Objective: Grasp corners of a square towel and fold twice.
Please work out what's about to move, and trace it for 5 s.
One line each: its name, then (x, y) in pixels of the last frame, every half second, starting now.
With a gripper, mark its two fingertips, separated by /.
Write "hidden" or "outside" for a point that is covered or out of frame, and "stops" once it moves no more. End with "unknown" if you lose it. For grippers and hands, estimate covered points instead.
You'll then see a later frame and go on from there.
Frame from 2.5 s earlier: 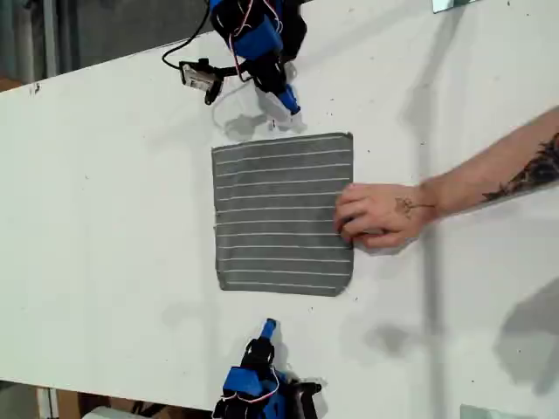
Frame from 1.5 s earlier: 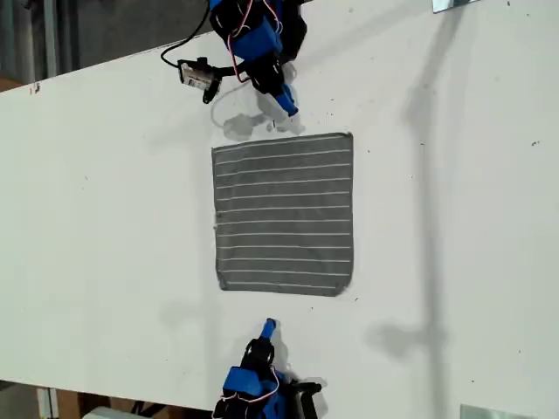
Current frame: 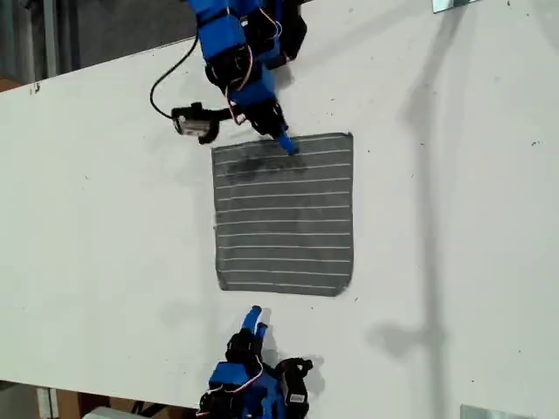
grey striped towel: (285, 215) (285, 216) (285, 217) (286, 219) (286, 219) (286, 219) (289, 221) (287, 221) (264, 222) (252, 223) (240, 224)
robot's left gripper: (264, 319)/(262, 309) (272, 312)/(271, 298) (272, 312)/(272, 298) (296, 302)/(300, 288) (331, 309)/(338, 292) (344, 290)/(347, 284) (348, 278)/(348, 278) (328, 270)/(328, 269) (284, 286)/(284, 286) (240, 289)/(240, 289) (214, 291)/(214, 291)
robot's right gripper: (284, 136)/(279, 118) (339, 134)/(325, 115) (347, 150)/(341, 143) (345, 150)/(344, 149) (345, 150)/(344, 149) (345, 150)/(345, 150) (340, 149)/(340, 148) (320, 150)/(320, 149) (276, 164)/(275, 164) (226, 171)/(225, 170) (188, 178)/(188, 178)

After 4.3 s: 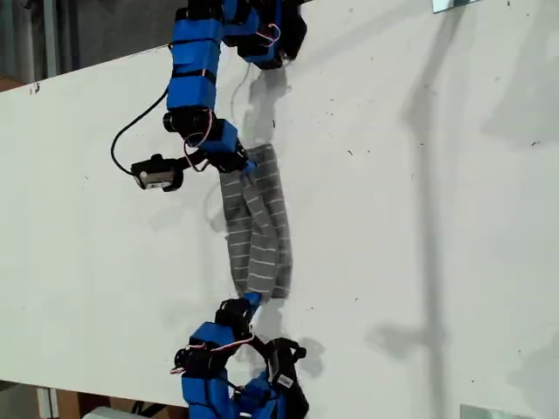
grey striped towel: (258, 223) (245, 223) (235, 224) (226, 224) (234, 224) (239, 224) (240, 224) (239, 224) (237, 222) (230, 202) (222, 180)
robot's left gripper: (258, 292)/(258, 292) (226, 287)/(226, 287) (209, 295)/(209, 295) (205, 292)/(205, 291) (218, 293)/(218, 292) (243, 293)/(243, 292) (250, 296)/(250, 294) (245, 297)/(249, 278) (232, 310)/(233, 290) (241, 319)/(239, 301) (242, 318)/(240, 301)
robot's right gripper: (249, 168)/(248, 167) (206, 177)/(206, 176) (187, 174)/(187, 173) (187, 170)/(187, 169) (210, 165)/(210, 164) (231, 156)/(231, 156) (238, 151)/(237, 148) (233, 150)/(225, 127) (232, 150)/(222, 125) (227, 140)/(227, 139) (225, 118)/(225, 117)

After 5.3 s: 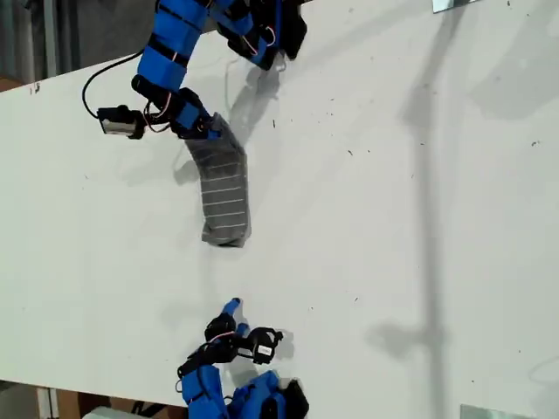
grey striped towel: (221, 182) (224, 198) (225, 210) (225, 213) (224, 217) stops
robot's left gripper: (243, 319)/(240, 302) (243, 319)/(240, 302) (243, 320)/(240, 303) (244, 320)/(241, 303) (244, 320)/(241, 303) (244, 320)/(241, 303) (243, 322)/(240, 306) (247, 325)/(241, 314) (266, 321)/(261, 312) (277, 320)/(280, 314) (277, 320)/(280, 314)
robot's right gripper: (212, 137)/(212, 136) (201, 172)/(201, 171) (217, 219)/(217, 218) (221, 227)/(221, 227) (220, 229)/(209, 213) (212, 204)/(201, 183) (246, 127)/(246, 104) (257, 119)/(261, 98) (288, 110)/(287, 97) (296, 105)/(295, 101) (296, 105)/(295, 101)

